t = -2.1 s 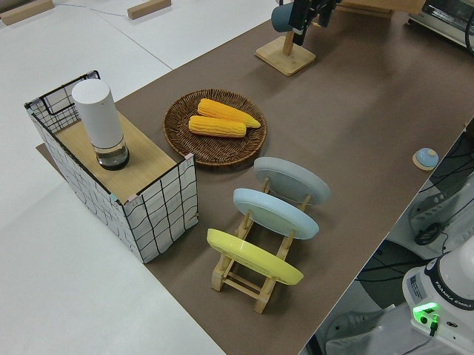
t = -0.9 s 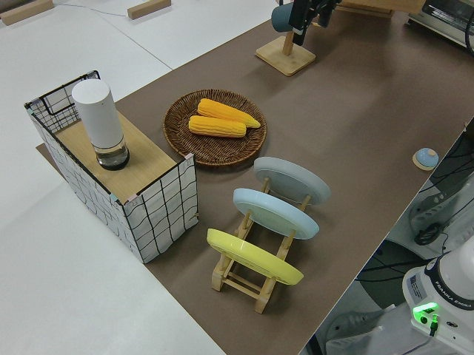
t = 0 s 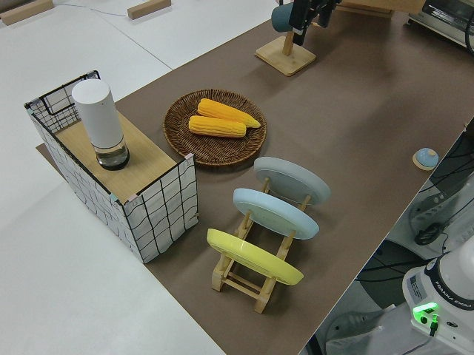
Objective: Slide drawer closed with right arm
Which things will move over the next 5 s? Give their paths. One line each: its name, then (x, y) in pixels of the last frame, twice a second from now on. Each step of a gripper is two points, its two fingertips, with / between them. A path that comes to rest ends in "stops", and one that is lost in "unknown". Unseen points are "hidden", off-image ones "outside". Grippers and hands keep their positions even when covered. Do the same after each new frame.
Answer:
right gripper: outside outside outside outside (407, 3)/(410, 4) (398, 9)/(402, 10) (391, 12)/(395, 14) (386, 11)/(390, 12) (382, 9)/(385, 10) (380, 6)/(383, 7) (379, 3)/(382, 4)

